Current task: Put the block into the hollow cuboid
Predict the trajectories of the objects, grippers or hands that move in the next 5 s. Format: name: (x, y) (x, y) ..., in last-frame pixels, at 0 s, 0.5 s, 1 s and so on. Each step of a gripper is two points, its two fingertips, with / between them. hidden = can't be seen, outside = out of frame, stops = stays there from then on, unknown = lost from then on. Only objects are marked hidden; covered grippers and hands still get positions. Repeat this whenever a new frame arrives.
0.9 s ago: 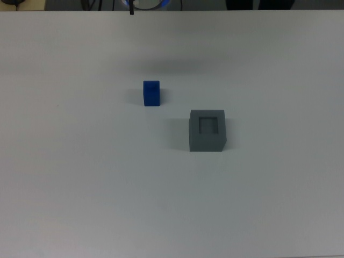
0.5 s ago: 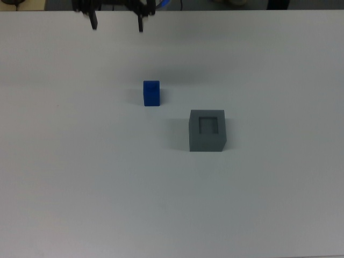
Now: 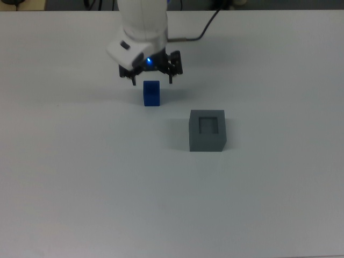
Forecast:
blue block: (152, 93) (152, 93) (150, 88) (153, 79) (186, 103) (204, 116) (213, 121) (216, 119) (214, 117) stops
gripper: (137, 84)/(170, 82) (141, 94)/(171, 92) (144, 90)/(160, 89) (138, 72)/(157, 72) (179, 98)/(198, 98) (197, 117)/(216, 119) (204, 115)/(223, 117) (209, 112)/(228, 114) (206, 110)/(225, 112) stops

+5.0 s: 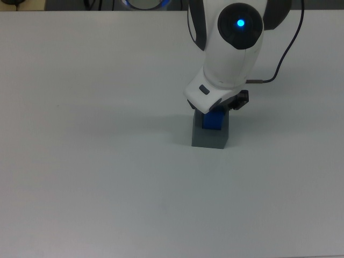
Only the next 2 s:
gripper: (206, 111)/(224, 112) (199, 111)/(228, 112) (160, 65)/(199, 70) outside outside

